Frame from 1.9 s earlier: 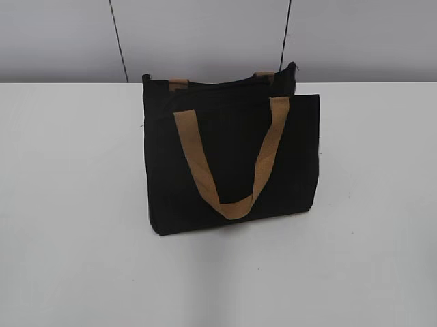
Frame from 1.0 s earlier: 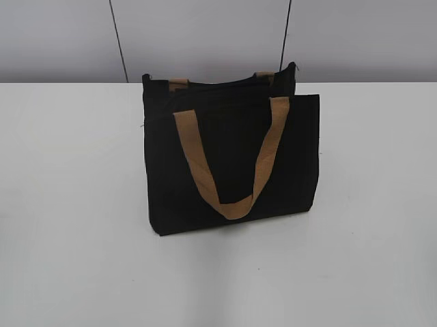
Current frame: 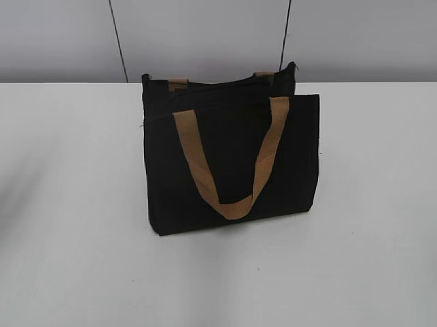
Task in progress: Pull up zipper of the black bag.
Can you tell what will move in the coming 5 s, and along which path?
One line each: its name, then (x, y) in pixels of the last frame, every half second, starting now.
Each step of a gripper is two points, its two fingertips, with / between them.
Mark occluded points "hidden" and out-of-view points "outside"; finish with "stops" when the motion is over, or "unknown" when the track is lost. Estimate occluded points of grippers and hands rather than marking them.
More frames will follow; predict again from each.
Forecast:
robot's left gripper: outside (32, 74)/(49, 76) (86, 140)/(100, 144) (115, 154)/(127, 162) (133, 160)/(148, 173) (142, 154)/(158, 168) (154, 157)/(162, 165) (151, 147)/(151, 147) (127, 79)/(127, 80) (121, 54)/(121, 55) (122, 47)/(123, 47)
robot's right gripper: outside outside outside outside outside outside outside outside outside outside (409, 180)/(431, 158)

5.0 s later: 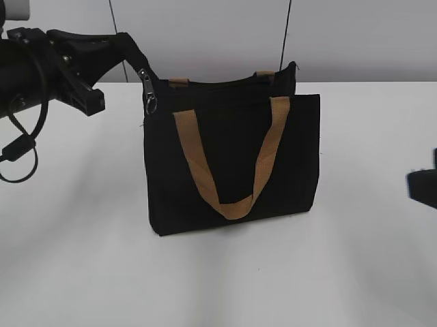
robot's left gripper: (122, 47)/(123, 47) (123, 37)/(124, 38) (123, 36)/(124, 37) (123, 36)/(124, 37) (123, 36)/(124, 37) (122, 45)/(123, 45) (98, 102)/(99, 103) (84, 120)/(85, 121) (84, 121)/(84, 121) (87, 115)/(89, 116) (82, 141)/(114, 143)
robot's right gripper: (409, 180)/(431, 158) (240, 121)/(255, 103) (172, 103)/(186, 90) (153, 110)/(167, 100) (151, 97)/(163, 90) (157, 93)/(157, 93) (180, 75)/(180, 75) (222, 82)/(222, 82) (283, 82)/(283, 82) (285, 91)/(286, 91) (280, 86)/(296, 80)

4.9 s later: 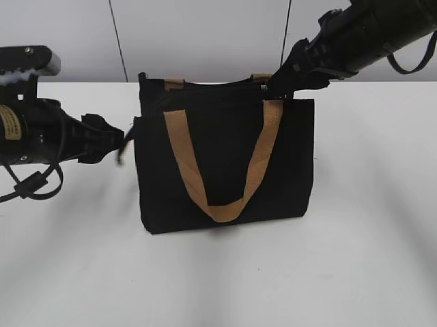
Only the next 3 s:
robot's left gripper: (93, 133)/(122, 138) (35, 136)/(68, 135) outside outside stops
robot's right gripper: (272, 87)/(287, 82) (305, 106)/(322, 98) (381, 162)/(403, 148) outside outside stops

